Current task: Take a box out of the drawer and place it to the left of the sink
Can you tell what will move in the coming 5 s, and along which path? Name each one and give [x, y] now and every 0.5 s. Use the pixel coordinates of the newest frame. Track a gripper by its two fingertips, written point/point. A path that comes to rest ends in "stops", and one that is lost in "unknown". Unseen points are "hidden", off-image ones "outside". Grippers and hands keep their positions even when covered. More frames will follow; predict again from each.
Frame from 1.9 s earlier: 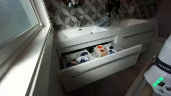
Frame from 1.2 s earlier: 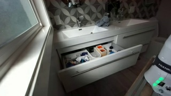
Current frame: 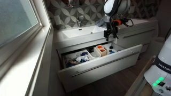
cream and orange box: [103, 53] [103, 53] [103, 53] [103, 53] [103, 53] [103, 53] [103, 53] [103, 53] [103, 53] [104, 50] [108, 43]
gripper: [114, 38]/[108, 41] [114, 39]/[108, 41] [113, 43]/[107, 46] [112, 46]/[105, 48] [111, 47]/[105, 48] [108, 48]/[104, 50] [107, 49]/[104, 50] [106, 49]/[104, 50] [104, 50]/[104, 50] [106, 47]/[105, 47] [110, 40]/[109, 40]

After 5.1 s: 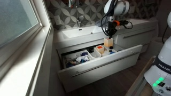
cream and orange box: [108, 42] [111, 33] [107, 27] [103, 23] [97, 19] [88, 15] [73, 16] [66, 20] [64, 21] [62, 25] [59, 31]
gripper: [110, 39]/[110, 39] [116, 29]/[115, 29] [115, 29]/[115, 29] [104, 17]/[103, 17] [100, 14]/[100, 14] [91, 12]/[91, 12] [74, 11]/[74, 11] [66, 16]/[66, 16] [66, 16]/[66, 16] [62, 20]/[62, 21] [58, 27]/[58, 27]

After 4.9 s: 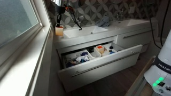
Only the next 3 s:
cream and orange box: [59, 30] [59, 34] [59, 35] stops
gripper: [58, 26]/[58, 26] [57, 29]/[57, 29] [57, 31]/[57, 31] [56, 29]/[56, 31] [55, 22]/[55, 25] [65, 17]/[63, 18] [74, 11]/[68, 10]

